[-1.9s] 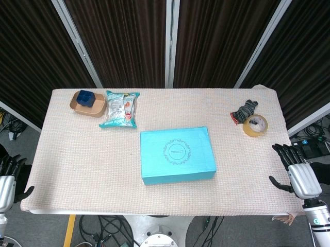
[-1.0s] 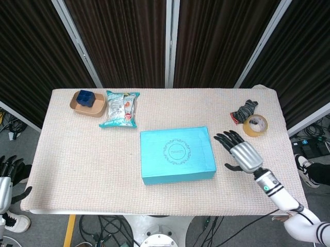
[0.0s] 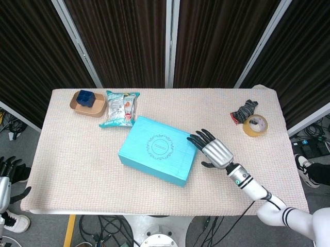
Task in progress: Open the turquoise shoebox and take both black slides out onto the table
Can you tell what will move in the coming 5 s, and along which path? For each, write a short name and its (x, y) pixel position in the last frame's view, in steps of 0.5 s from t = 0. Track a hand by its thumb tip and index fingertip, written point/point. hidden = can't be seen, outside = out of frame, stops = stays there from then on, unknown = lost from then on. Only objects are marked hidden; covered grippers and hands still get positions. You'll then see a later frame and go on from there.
turquoise shoebox: (159, 151) (155, 150) (152, 148) (158, 137) (165, 129) (166, 131) (166, 132) stops
black slide sandal: hidden hidden hidden (154, 157) (154, 157) (154, 157) (154, 157) (154, 157) (151, 155) (161, 147) (211, 138)
left robot hand: (30, 187)/(22, 160) (30, 188)/(21, 160) (30, 188)/(21, 161) (30, 188)/(21, 161) (30, 187)/(21, 160) (31, 187)/(22, 160) (30, 188)/(20, 161) (29, 188)/(20, 161) (28, 189)/(16, 162) (28, 189)/(16, 162) (30, 185)/(21, 158)
right robot hand: (202, 163)/(187, 138) (194, 158)/(181, 141) (191, 154)/(178, 139) (196, 136)/(195, 125) (205, 121)/(218, 106) (200, 137)/(205, 108) (177, 157)/(165, 128) (161, 161)/(141, 135) (151, 160)/(129, 137) (151, 149)/(140, 127) (201, 135)/(191, 115)

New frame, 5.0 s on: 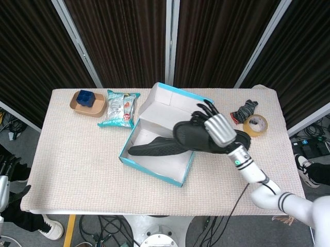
black slide sandal: (211, 138) (225, 153) stops
black slide sandal: (160, 147) (160, 147) (160, 147) (160, 147) (160, 147) (160, 147) (160, 147) (162, 145) (154, 134) (123, 117) (79, 130)
left robot hand: (30, 185)/(21, 158) (35, 180)/(27, 152) (38, 175)/(31, 147) (46, 169)/(42, 141) (94, 150)/(100, 124) (134, 149)/(148, 126) (146, 153)/(159, 130) (149, 154)/(158, 136) (140, 148)/(146, 129) (111, 138)/(109, 118) (72, 151)/(68, 132)
right robot hand: (201, 135)/(191, 115) (233, 150)/(218, 122) (242, 152)/(229, 123) (238, 154)/(229, 123) (255, 149)/(251, 117) (261, 149)/(257, 117) (265, 150)/(261, 119) (266, 150)/(263, 118) (263, 151)/(259, 119) (255, 153)/(250, 121) (219, 160)/(200, 135)

